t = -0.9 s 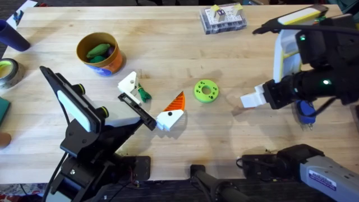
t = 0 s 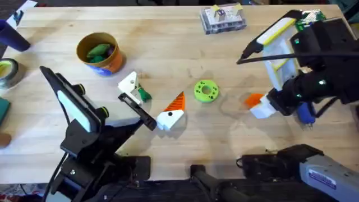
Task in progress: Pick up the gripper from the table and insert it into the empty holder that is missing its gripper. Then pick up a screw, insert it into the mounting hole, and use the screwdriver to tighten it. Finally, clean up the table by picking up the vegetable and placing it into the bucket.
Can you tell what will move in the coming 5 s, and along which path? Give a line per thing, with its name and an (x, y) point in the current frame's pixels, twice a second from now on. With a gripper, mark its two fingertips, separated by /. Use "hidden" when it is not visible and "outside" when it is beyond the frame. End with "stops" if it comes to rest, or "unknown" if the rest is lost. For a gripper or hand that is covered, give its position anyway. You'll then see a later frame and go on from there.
orange gripper finger: (254, 102) (251, 101) (255, 99) (259, 59) (210, 65) (187, 80) (180, 89) (173, 94) (169, 92) (167, 90) (165, 87)
left gripper: (135, 72)/(183, 91) (135, 72)/(183, 91) (135, 72)/(183, 91) (135, 72)/(183, 91) (140, 72)/(187, 96) (162, 84)/(200, 124) (162, 84)/(200, 125) (161, 83)/(199, 124) (158, 81)/(198, 120) (156, 80)/(197, 115) (155, 79)/(196, 114)
right gripper: (248, 99)/(246, 105) (247, 102)/(243, 109) (253, 97)/(251, 103) (258, 58)/(257, 66) (205, 62)/(206, 70) (186, 78)/(188, 85) (180, 86)/(184, 93) (175, 91)/(178, 98) (171, 90)/(174, 96) (168, 88)/(171, 94) (165, 85)/(169, 91)

